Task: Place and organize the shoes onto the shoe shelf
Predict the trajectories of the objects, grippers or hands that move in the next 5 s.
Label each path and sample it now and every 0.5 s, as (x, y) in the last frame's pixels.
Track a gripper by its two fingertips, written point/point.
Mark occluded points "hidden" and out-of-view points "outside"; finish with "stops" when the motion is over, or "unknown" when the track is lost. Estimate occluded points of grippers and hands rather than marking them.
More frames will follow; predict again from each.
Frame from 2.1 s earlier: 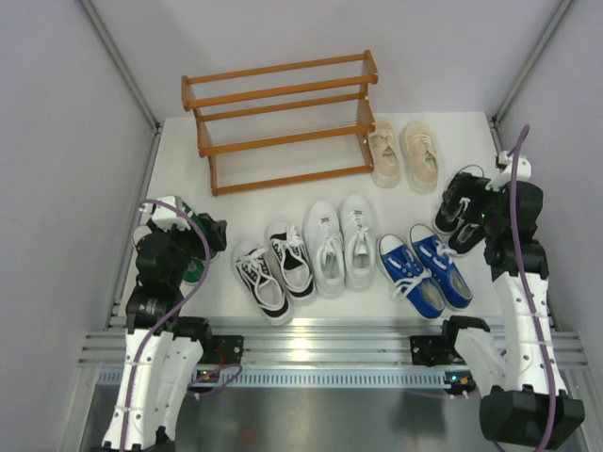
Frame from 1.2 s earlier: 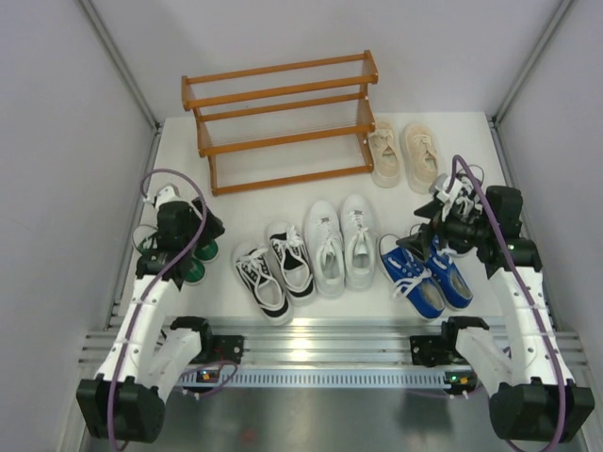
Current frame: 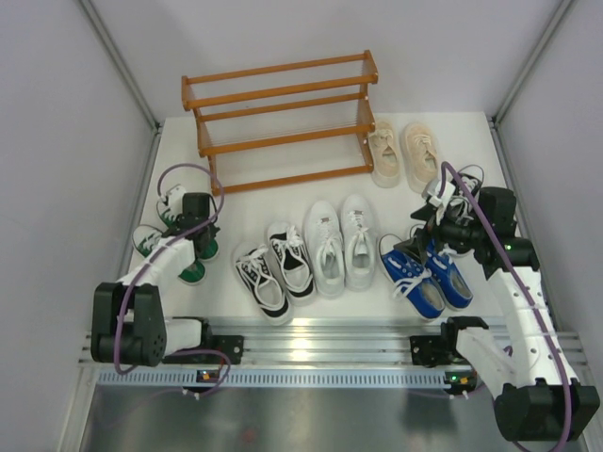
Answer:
green sneaker with white laces: (187, 229) (207, 218) (235, 201) (248, 184) (255, 165) stops
robot's left gripper: (204, 231)/(204, 231) (218, 219)/(218, 219) (243, 205)/(243, 205) (256, 187)/(256, 187) (263, 173)/(263, 173) (262, 167)/(262, 167) (261, 166)/(264, 166) (259, 153)/(272, 156) (250, 157)/(266, 158) (190, 230)/(214, 210) (176, 254)/(192, 230)

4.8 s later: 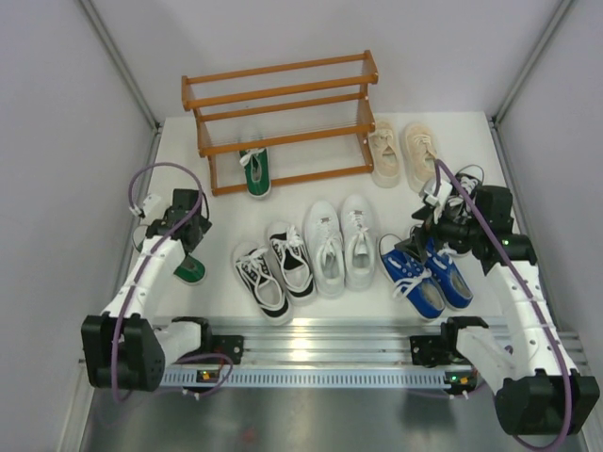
green sneaker with white laces: (169, 254) (169, 254) (179, 244) (224, 228) (300, 238) (342, 240) (355, 238) (368, 235) (375, 233) stops
robot's left gripper: (178, 253)/(196, 230) (178, 262)/(190, 242) (186, 248)/(186, 247) (223, 233)/(224, 232) (297, 256)/(297, 256) (340, 259)/(341, 259) (354, 259)/(354, 260) (330, 246)/(346, 258) (334, 255)/(350, 267) (341, 250)/(356, 264) (350, 250)/(351, 251)
robot's right gripper: (395, 245)/(411, 216) (395, 244)/(412, 216) (395, 245)/(412, 217) (394, 246)/(409, 218) (385, 240)/(393, 214) (364, 212)/(384, 205) (369, 207)/(375, 207) (391, 205)/(394, 205) (394, 202)/(396, 201) stops

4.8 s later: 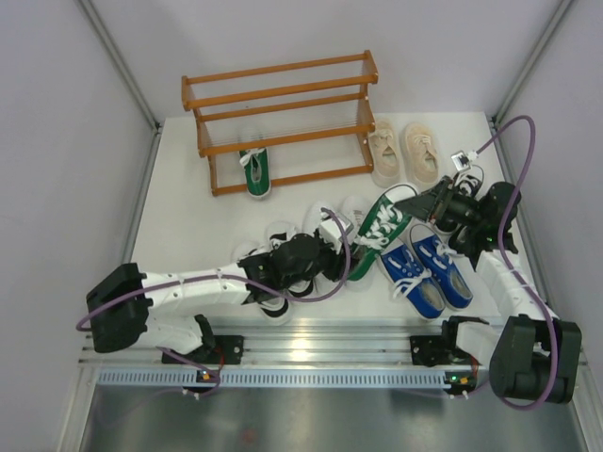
green sneaker with white laces: (379, 233) (372, 234) (322, 221) (271, 217) (234, 215) (228, 202) (230, 184) (231, 176) (231, 175) (232, 172) (232, 169)
robot's left gripper: (347, 249)/(357, 258) (341, 249)/(341, 249) (298, 245)/(298, 245) (240, 237)/(240, 237) (220, 244)/(220, 244) (222, 222)/(222, 222) (222, 208)/(222, 208) (222, 198)/(222, 198) (221, 194)/(221, 194) (223, 191)/(223, 191) (223, 188)/(223, 188)
robot's right gripper: (396, 201)/(398, 200) (395, 206)/(399, 201) (402, 211)/(413, 196) (405, 212)/(417, 197) stops

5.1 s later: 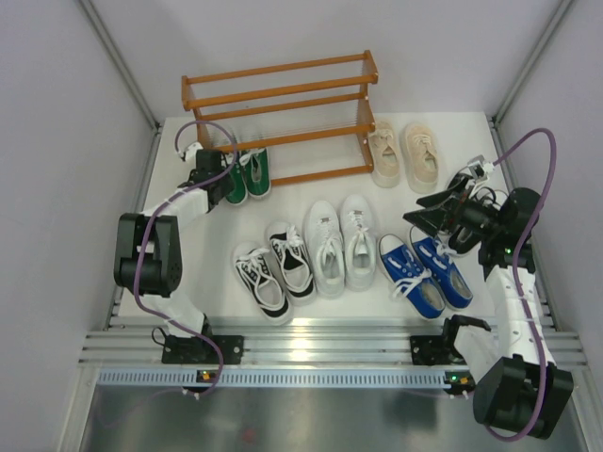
robot's left gripper: (223, 188)/(223, 188) (218, 178)/(227, 173) (214, 172)/(229, 165) (246, 183)/(255, 181) (261, 171)/(272, 171) (257, 174)/(269, 174) (262, 172)/(265, 173) (267, 171)/(267, 171) stops

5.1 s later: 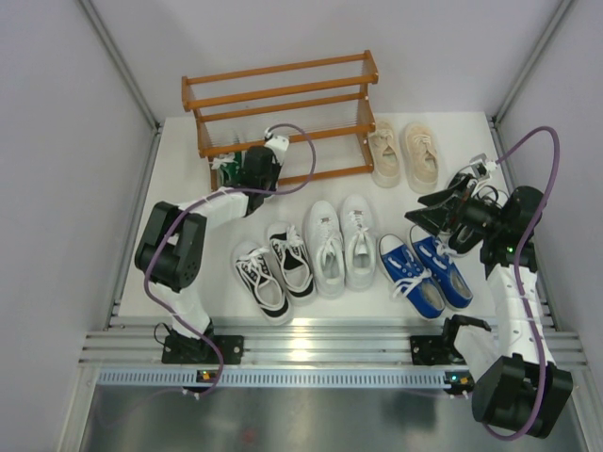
robot's left gripper: (268, 174)/(268, 174) (266, 175)/(266, 175) (265, 175)/(265, 175) (265, 178)/(265, 178) (264, 176)/(264, 176) (263, 172)/(266, 173) (261, 164)/(276, 167) (220, 177)/(236, 170) (214, 187)/(224, 179) (218, 182)/(227, 175) (219, 180)/(228, 174)

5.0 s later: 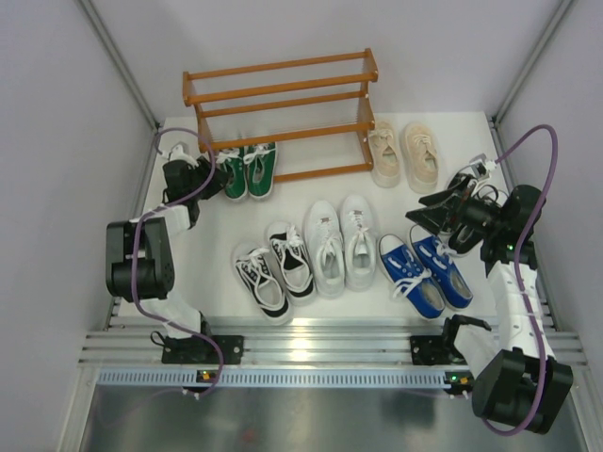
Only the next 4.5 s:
robot's left gripper: (219, 181)/(228, 174) (227, 178)/(227, 178) (224, 174)/(224, 174) (220, 171)/(220, 171) (223, 177)/(224, 176) (219, 174)/(228, 170) (222, 177)/(231, 174) (224, 173)/(224, 173) (216, 172)/(216, 172) (215, 172)/(215, 172)

